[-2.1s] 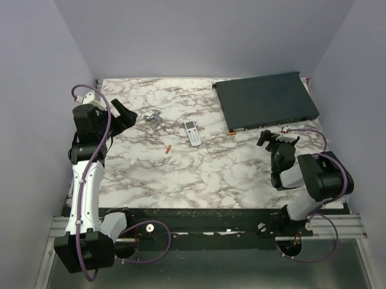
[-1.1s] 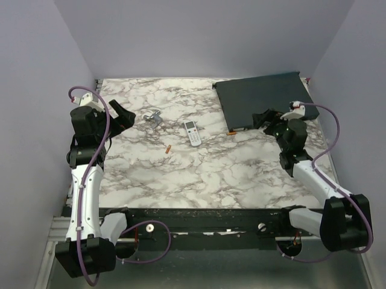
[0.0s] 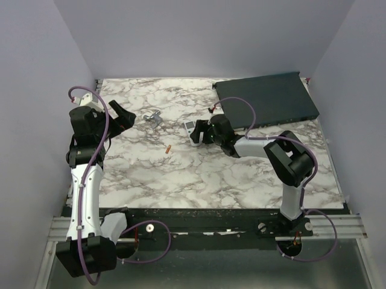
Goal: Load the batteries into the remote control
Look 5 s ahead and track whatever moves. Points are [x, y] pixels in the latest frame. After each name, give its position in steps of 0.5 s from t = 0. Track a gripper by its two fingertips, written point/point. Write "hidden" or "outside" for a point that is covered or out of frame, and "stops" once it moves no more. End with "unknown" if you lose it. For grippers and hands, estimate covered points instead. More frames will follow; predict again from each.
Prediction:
white remote control: [192, 133] [192, 133] [193, 133] [193, 133] [196, 135] [198, 141] [201, 147] stops
robot's left gripper: [118, 122]/[134, 114] [117, 123]/[133, 114] [116, 123]/[131, 114] [116, 122]/[131, 113] [118, 122]/[132, 113] [144, 117]/[159, 112] [153, 122]/[166, 115] [154, 122]/[167, 116] [154, 122]/[167, 116] [155, 122]/[168, 116] [166, 130]/[179, 122]
robot's right gripper: [191, 136]/[204, 135] [190, 139]/[202, 137] [190, 138]/[201, 136] [193, 138]/[201, 136] [199, 143]/[205, 141] [205, 134]/[205, 134] [207, 142]/[207, 142] [203, 152]/[214, 147] [204, 154]/[212, 150] [204, 153]/[208, 151] [204, 157]/[208, 154]

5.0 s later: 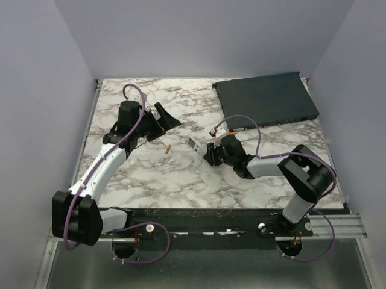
white remote control: [200, 149] [201, 150] [203, 149] [203, 148] [203, 146] [201, 146] [200, 146] [200, 144] [199, 142] [197, 139] [193, 136]
robot's left gripper: [167, 130]/[180, 122] [183, 133]/[195, 124] [189, 142]/[202, 135] [193, 143]/[206, 135] [195, 141]/[204, 136] [199, 140]/[203, 137] [199, 141]/[204, 138] [204, 138]/[206, 137] [205, 135]/[207, 134] [201, 130]/[202, 129] [199, 130]/[200, 129]
robot's right gripper: [204, 157]/[208, 155] [207, 159]/[211, 157] [208, 156]/[212, 154] [206, 155]/[210, 153] [205, 153]/[209, 151] [202, 154]/[206, 151] [201, 155]/[206, 152] [191, 153]/[203, 146] [197, 143]/[214, 136] [189, 144]/[207, 138] [186, 149]/[200, 143]

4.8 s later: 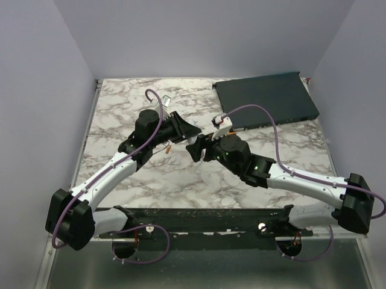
white remote control: [194, 137] [192, 135] [193, 137] [194, 139] [194, 141] [193, 142] [193, 144] [193, 146] [192, 148] [192, 150] [192, 151]
robot's left gripper: [199, 130]/[200, 130] [197, 129]/[199, 128] [191, 126]/[195, 124] [190, 127]/[196, 124] [193, 129]/[196, 127] [194, 130]/[196, 129] [192, 133]/[194, 133] [190, 142]/[191, 141] stops
robot's right gripper: [187, 146]/[201, 141] [187, 148]/[197, 144] [189, 149]/[198, 143] [191, 150]/[200, 145] [190, 151]/[200, 145] [191, 151]/[200, 145] [202, 149]/[213, 138] [209, 172]/[212, 160] [203, 174]/[204, 164] [200, 174]/[200, 164] [198, 173]/[198, 164]

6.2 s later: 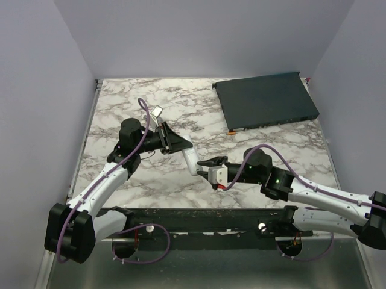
robot's right gripper: [197, 172]/[197, 164] [196, 170]/[196, 162] [196, 169]/[196, 160] [196, 167]/[197, 159] [197, 167]/[197, 159] [197, 164]/[198, 156] [200, 168]/[201, 159] [199, 172]/[199, 163] stops

